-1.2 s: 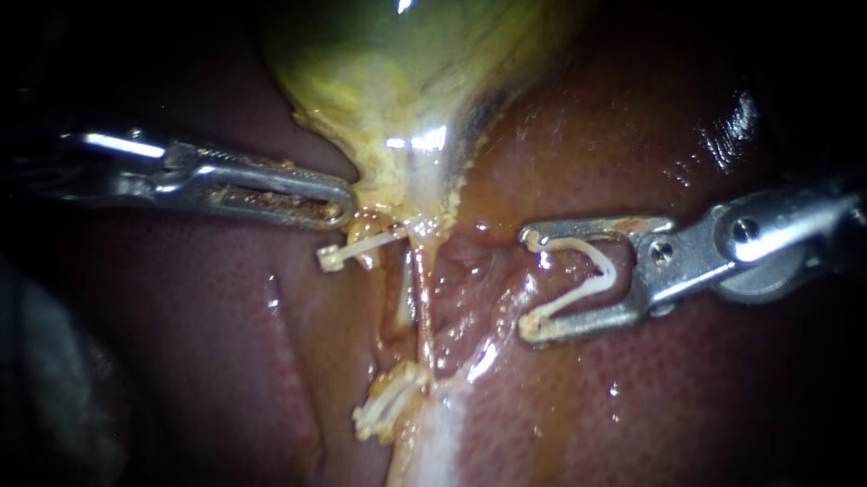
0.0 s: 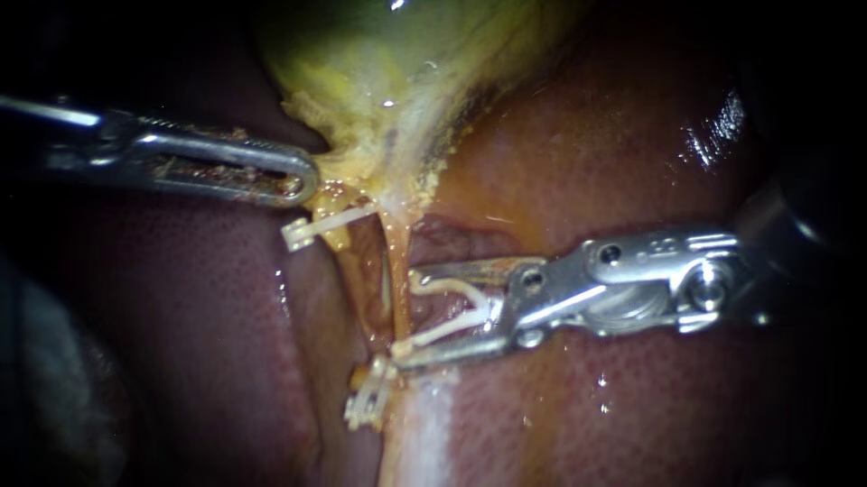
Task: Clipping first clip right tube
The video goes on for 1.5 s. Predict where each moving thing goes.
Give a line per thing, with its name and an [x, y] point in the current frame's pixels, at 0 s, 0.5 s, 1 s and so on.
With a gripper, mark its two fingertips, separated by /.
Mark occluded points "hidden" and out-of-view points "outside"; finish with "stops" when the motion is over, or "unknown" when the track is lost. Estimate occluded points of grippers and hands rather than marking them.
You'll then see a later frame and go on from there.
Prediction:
white surgical clip: [446, 313] [413, 348] [409, 388] [402, 392]
right gripper: [412, 276]/[394, 360] [374, 315]/[360, 388] [360, 357]/[353, 427] [352, 376]/[345, 417]

